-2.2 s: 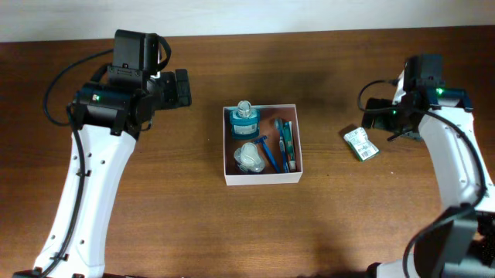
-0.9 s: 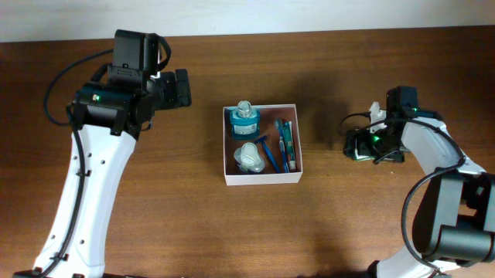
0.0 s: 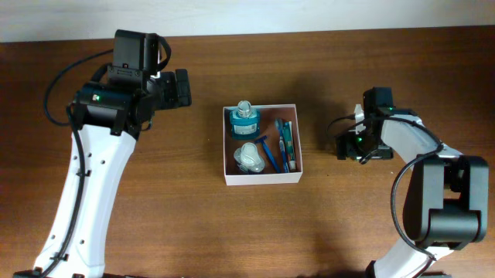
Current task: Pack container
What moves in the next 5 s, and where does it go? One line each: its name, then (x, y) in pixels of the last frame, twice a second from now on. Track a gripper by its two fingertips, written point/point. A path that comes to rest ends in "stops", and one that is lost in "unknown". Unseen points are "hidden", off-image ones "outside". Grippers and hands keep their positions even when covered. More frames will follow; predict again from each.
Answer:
green and white soap packet: (361, 144) hidden hidden hidden hidden hidden hidden (264, 150) stops
robot's right gripper: (340, 154)/(371, 154) (348, 154)/(365, 155) (356, 156)/(362, 157) (343, 145)/(349, 145) (299, 142)/(306, 141) (280, 145)/(286, 145) (274, 151)/(280, 150) (262, 141)/(287, 139) (294, 116)/(329, 113) (398, 187)/(449, 180) outside

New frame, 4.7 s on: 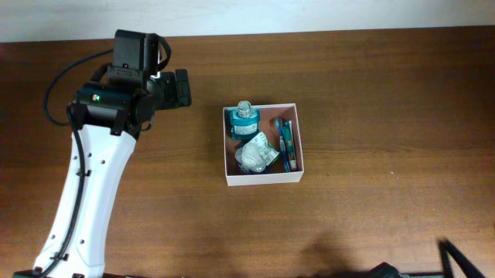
robot's right gripper: (443, 241)/(493, 228) outside outside outside (398, 220)/(436, 201) (349, 167)/(387, 163) (352, 163)/(393, 162) (341, 170)/(381, 166) stops

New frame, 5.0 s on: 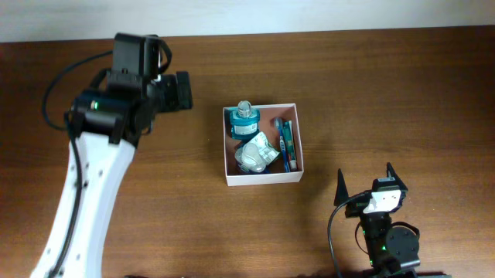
robot's left gripper: (138, 92)/(183, 88) (124, 171)/(172, 169) (139, 170)/(180, 169) (140, 174)/(179, 174) (143, 177)/(181, 178) stops

